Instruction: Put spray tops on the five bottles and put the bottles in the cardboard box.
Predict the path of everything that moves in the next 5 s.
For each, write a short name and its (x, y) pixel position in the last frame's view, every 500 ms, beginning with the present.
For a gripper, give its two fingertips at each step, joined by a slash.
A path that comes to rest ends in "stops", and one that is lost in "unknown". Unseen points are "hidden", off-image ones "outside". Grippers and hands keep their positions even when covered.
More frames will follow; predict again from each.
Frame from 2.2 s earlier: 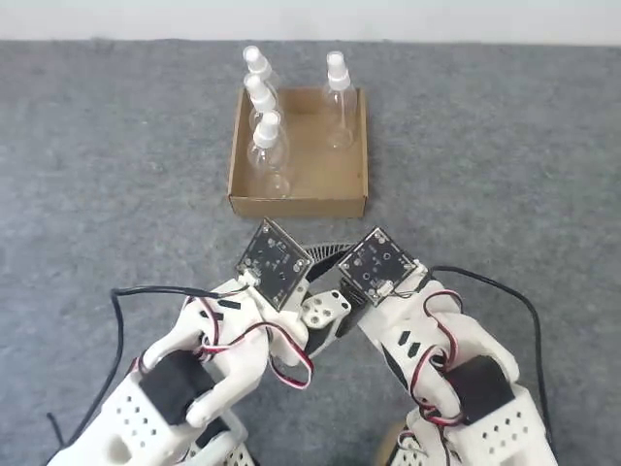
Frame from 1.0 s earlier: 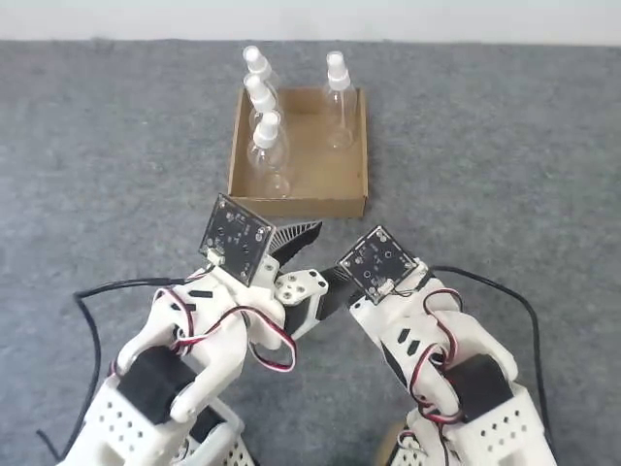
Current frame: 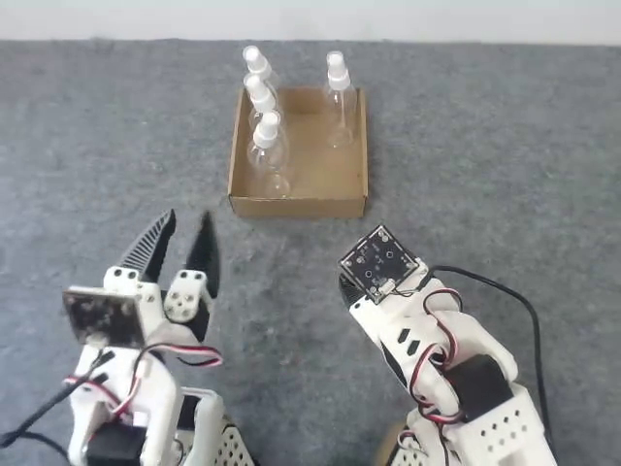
clear spray bottle: (366, 257) (366, 257) (366, 257) (366, 257) (378, 239) (389, 227) (396, 206) (374, 175) hidden (335, 144) (330, 143)
left gripper: (173, 209)/(208, 211) (154, 222)/(159, 223) (155, 226)/(160, 226) (155, 229)/(160, 229) (172, 228)/(176, 228) stops
right gripper: (341, 274)/(380, 243) (341, 277)/(379, 245) (341, 277)/(379, 245) (341, 277)/(379, 245) (353, 253)/(398, 220) (362, 240)/(411, 205) (368, 222)/(422, 187) (344, 189)/(390, 163) (319, 167)/(363, 146) (309, 159)/(353, 141) (305, 160)/(348, 142)

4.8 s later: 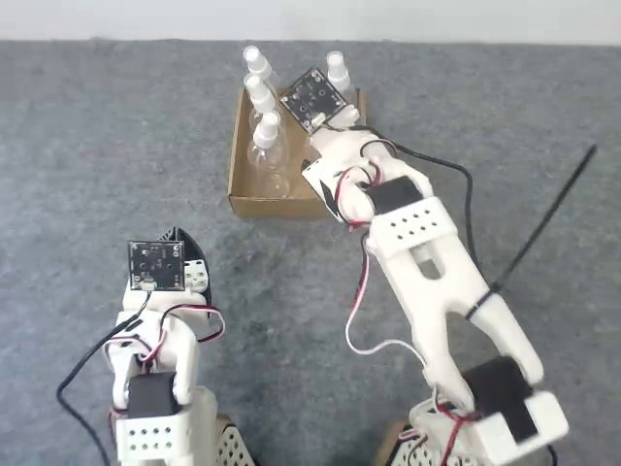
right gripper: (305, 161)/(349, 142) (307, 159)/(345, 142) (313, 159)/(352, 142) (317, 158)/(356, 143) (318, 158)/(359, 143) (319, 159)/(364, 143) (323, 161)/(370, 146) (333, 167)/(380, 150) (343, 172)/(391, 154) (371, 204)/(419, 188) (403, 243)/(451, 230)

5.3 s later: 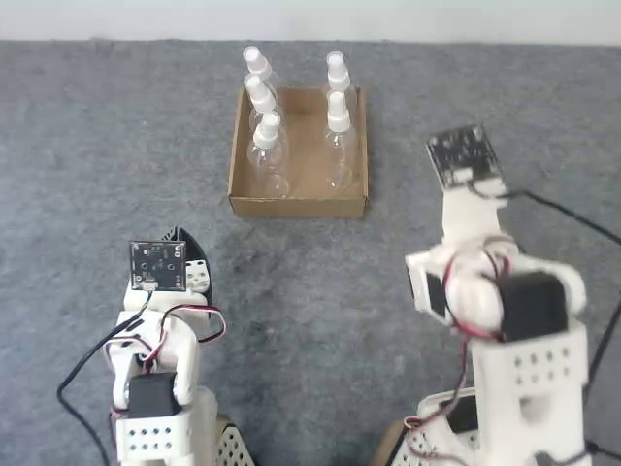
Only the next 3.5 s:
left gripper: (176, 227)/(180, 227) (176, 227)/(180, 227) (178, 228)/(182, 228) (186, 230)/(191, 231) (188, 227)/(193, 228) (188, 230)/(192, 230) (192, 257)/(196, 257) (195, 278)/(200, 279)
right gripper: (423, 266)/(471, 254) (415, 287)/(439, 284) (420, 286)/(435, 285) (443, 276)/(456, 277) (436, 294)/(448, 296) (433, 301)/(444, 302) (432, 311)/(442, 312) (431, 317)/(441, 318)

